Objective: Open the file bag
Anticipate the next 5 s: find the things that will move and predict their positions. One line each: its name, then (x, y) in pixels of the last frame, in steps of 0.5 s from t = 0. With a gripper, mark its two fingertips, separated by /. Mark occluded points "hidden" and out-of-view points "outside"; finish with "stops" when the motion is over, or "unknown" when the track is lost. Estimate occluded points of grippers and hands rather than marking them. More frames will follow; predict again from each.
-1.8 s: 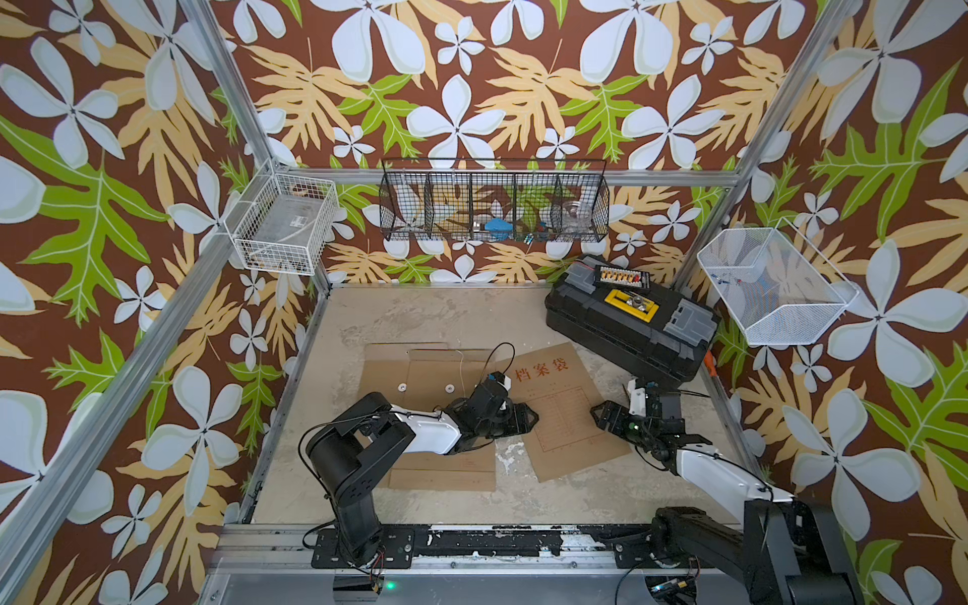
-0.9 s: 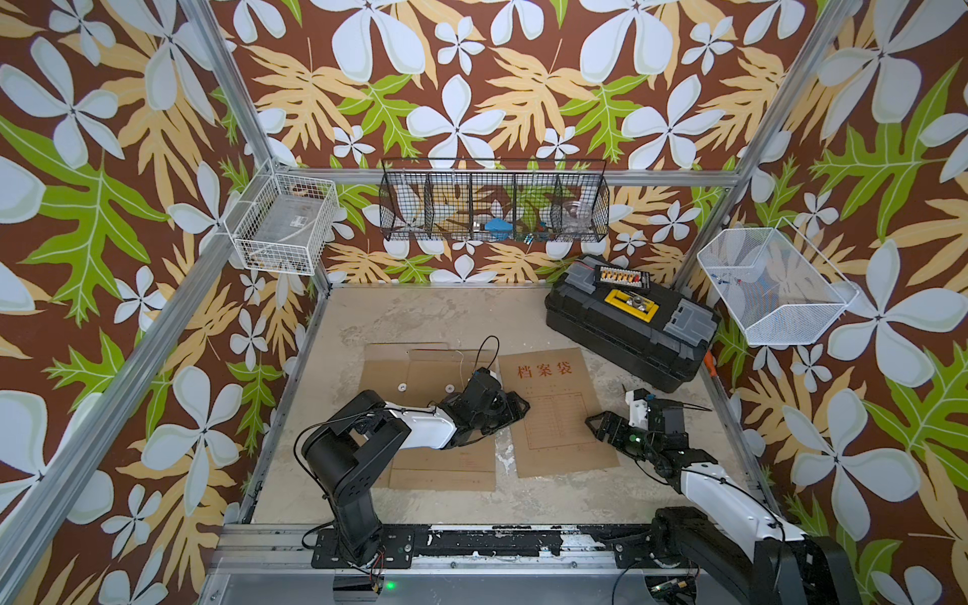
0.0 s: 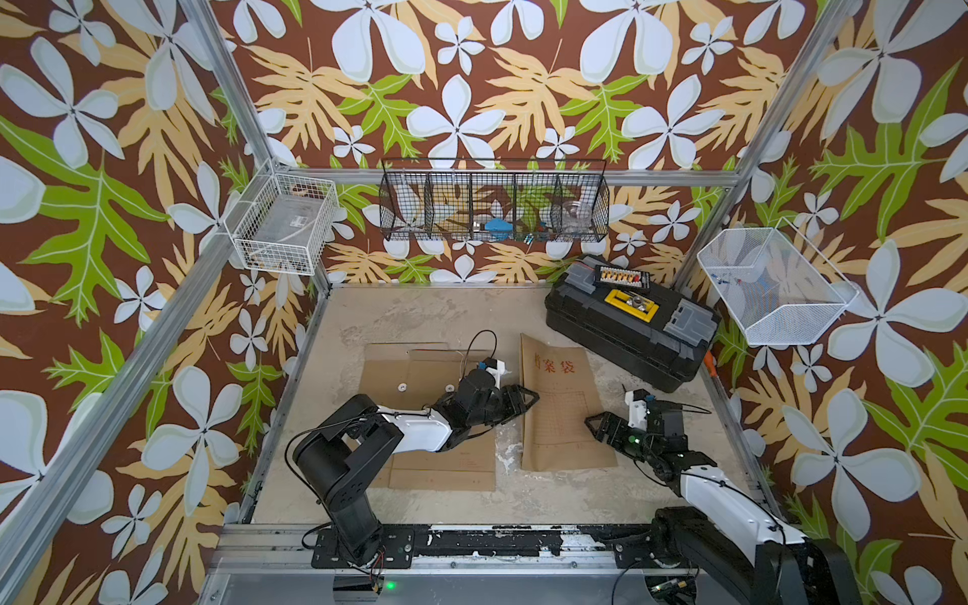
brown paper file bag: (563, 405) (561, 405) (560, 404) (555, 404) (556, 400) (517, 360) (511, 311) (533, 305) (545, 308) (546, 305) (568, 287)
robot's left gripper: (526, 405)/(539, 398) (527, 403)/(538, 397) (527, 407)/(539, 401) (520, 409)/(528, 406) (522, 401)/(523, 401) (496, 369)/(497, 369) (476, 328)/(477, 328) (485, 340)/(486, 340) (483, 345)/(483, 345) (470, 333)/(471, 333) (429, 304)/(476, 323)
robot's right gripper: (586, 423)/(609, 437) (584, 425)/(607, 438) (582, 425)/(605, 437) (581, 424)/(605, 437) (587, 414)/(614, 429) (594, 362)/(622, 370) (587, 328)/(604, 314) (591, 301)/(594, 278) (608, 283)/(600, 264) (608, 277)/(606, 272) (608, 274)/(608, 273)

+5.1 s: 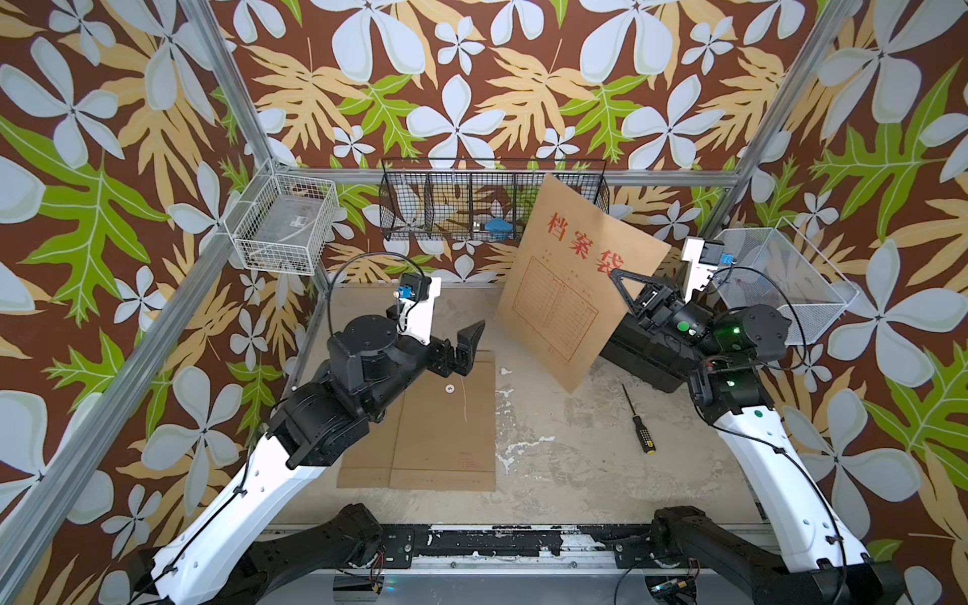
brown paper file bag: (576, 281) (577, 304) (577, 323) (574, 326) (575, 330) (562, 329) (542, 320) (532, 313) (544, 307) (552, 305) (551, 302)
robot's left gripper: (436, 306)/(483, 324) (506, 340)/(548, 368) (548, 354)/(585, 385) (552, 354)/(564, 363) (556, 362)/(557, 363) (536, 353)/(538, 354) (519, 339)/(521, 340) (502, 331)/(503, 332) (504, 331)/(505, 332) (505, 335)/(506, 336) (491, 322)/(492, 323)
robot's right gripper: (613, 272)/(613, 271) (617, 274)/(618, 275) (598, 295)/(598, 297) (598, 298)/(598, 300) (595, 300)/(595, 303) (603, 286)/(616, 311) (582, 315)/(614, 319) (586, 320)/(604, 321) (585, 310)/(592, 307) (595, 301)/(591, 292) (602, 297)/(598, 291)

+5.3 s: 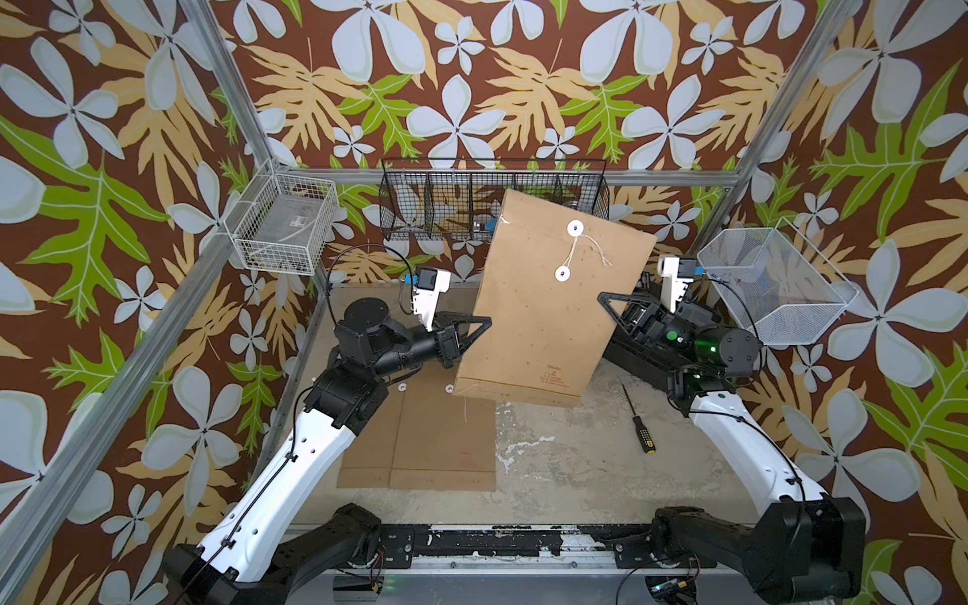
brown paper file bag: (551, 301) (548, 315) (542, 323) (537, 332) (532, 338) (528, 338) (524, 339) (515, 339) (505, 340) (505, 349) (505, 350)
robot's left gripper: (488, 320)/(489, 320) (495, 311)/(503, 322) (498, 306)/(504, 315) (496, 306)/(502, 312) (497, 310)/(501, 315) (494, 310)/(494, 311) (490, 312)/(491, 313) (489, 312)/(490, 313) (493, 319)/(494, 320) (502, 331)/(503, 332) (505, 336)/(506, 337)
robot's right gripper: (600, 296)/(599, 294) (598, 304)/(597, 303) (587, 313)/(587, 312) (583, 320)/(583, 319) (582, 320)/(581, 319) (579, 321)/(579, 319) (582, 317)/(585, 307) (591, 309)/(601, 300) (555, 325)/(565, 311) (548, 324)/(556, 310) (544, 321)/(550, 311)

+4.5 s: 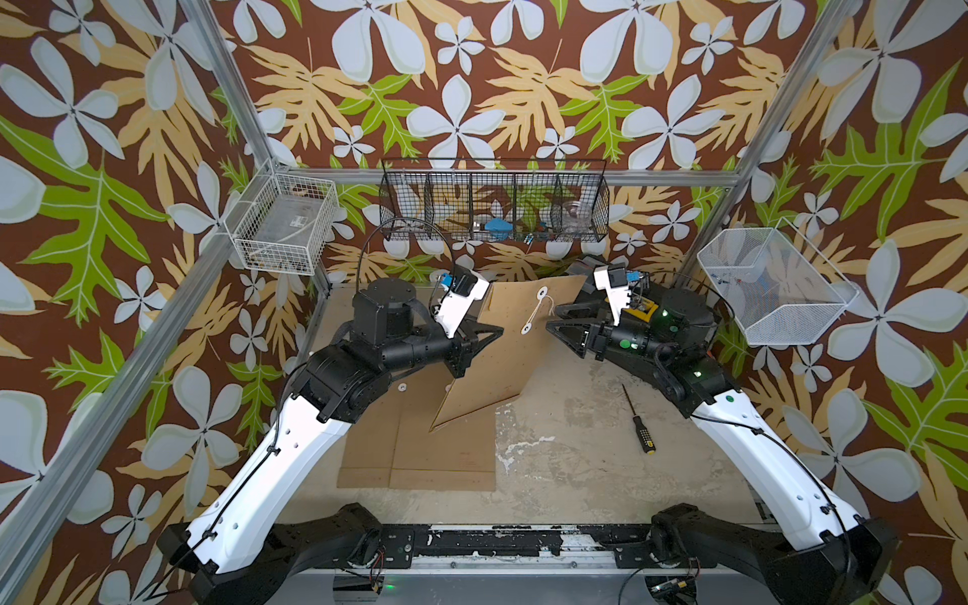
brown paper file bag: (505, 349) (505, 350) (503, 353) (502, 356) (503, 357) (504, 358) (503, 358) (500, 358) (496, 358) (499, 365) (502, 372)
robot's left gripper: (502, 331)/(503, 332) (505, 336)/(506, 337) (507, 340)/(508, 341) (506, 343)/(507, 344) (503, 342)/(504, 343) (500, 340)/(501, 341) (499, 339)/(500, 340) (497, 338)/(499, 339) (504, 338)/(506, 339) (509, 343)/(510, 344) (514, 351)/(515, 352)
robot's right gripper: (548, 324)/(556, 310) (544, 321)/(550, 311) (541, 316)/(546, 310) (540, 313)/(541, 312) (544, 315)/(545, 314) (536, 332)/(536, 331) (525, 340)/(525, 339) (525, 336)/(526, 335) (529, 329)/(529, 328) (535, 324)/(536, 323) (542, 318)/(543, 317)

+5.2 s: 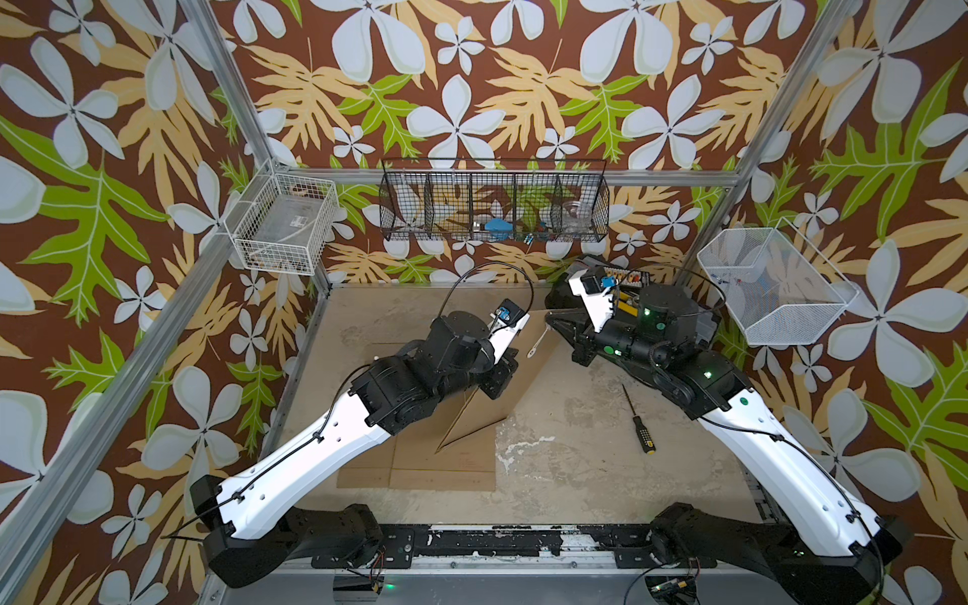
brown paper file bag: (502, 374) (501, 377) (501, 380) (505, 378) (511, 374) (517, 371) (521, 368) (522, 366) (518, 360) (516, 346) (514, 336)
robot's left gripper: (515, 352)/(516, 353) (514, 355)/(516, 357) (513, 358)/(514, 359) (513, 355)/(515, 357) (512, 351)/(513, 352) (510, 348)/(511, 349) (510, 347)/(511, 348) (509, 344)/(510, 345) (504, 339)/(505, 340) (497, 322)/(498, 323) (494, 313)/(494, 314)
robot's right gripper: (546, 318)/(547, 317) (559, 313)/(560, 312) (568, 311)/(569, 311) (567, 319)/(568, 319) (567, 322)/(568, 321) (564, 326)/(565, 325) (562, 331)/(563, 330) (557, 339)/(558, 338) (555, 347)/(556, 346) stops

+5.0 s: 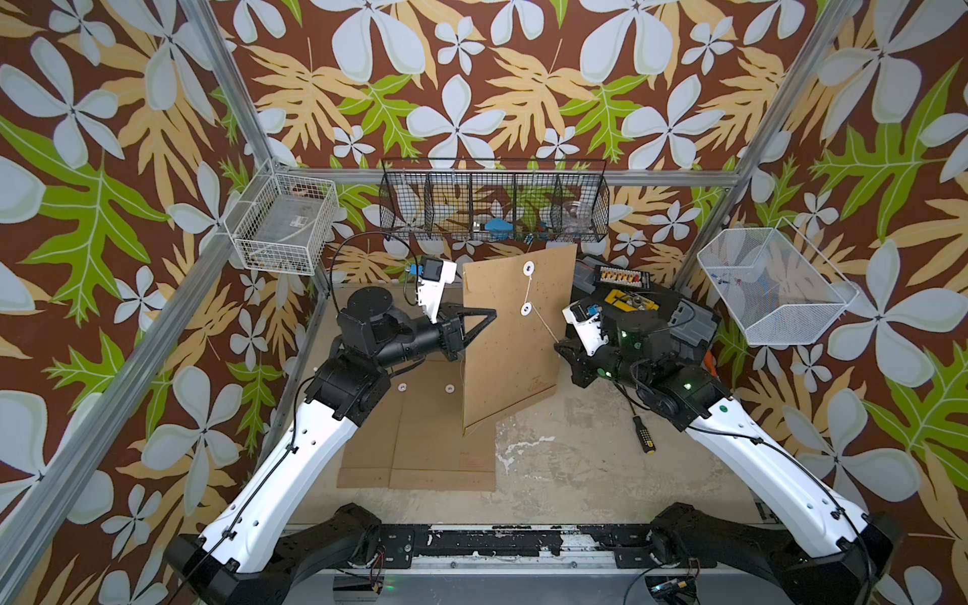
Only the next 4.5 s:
brown paper file bag: (514, 336) (513, 330) (511, 328) (506, 329) (501, 334) (497, 337) (493, 337) (488, 337) (487, 343) (500, 355)
robot's left gripper: (494, 312)/(494, 313) (491, 304)/(492, 305) (489, 302)/(490, 303) (489, 310)/(490, 311) (488, 314)/(489, 314) (486, 317)/(487, 318) (485, 319)/(486, 319) (482, 317)/(483, 317) (477, 320)/(478, 320) (485, 331)/(486, 331)
robot's right gripper: (555, 347)/(556, 346) (552, 352)/(553, 351) (547, 360)/(548, 359) (536, 366)/(537, 366) (520, 373)/(521, 372) (507, 383)/(507, 382) (503, 388)/(504, 387) (519, 371)/(519, 370) (561, 336)/(562, 335) (612, 312)/(614, 311)

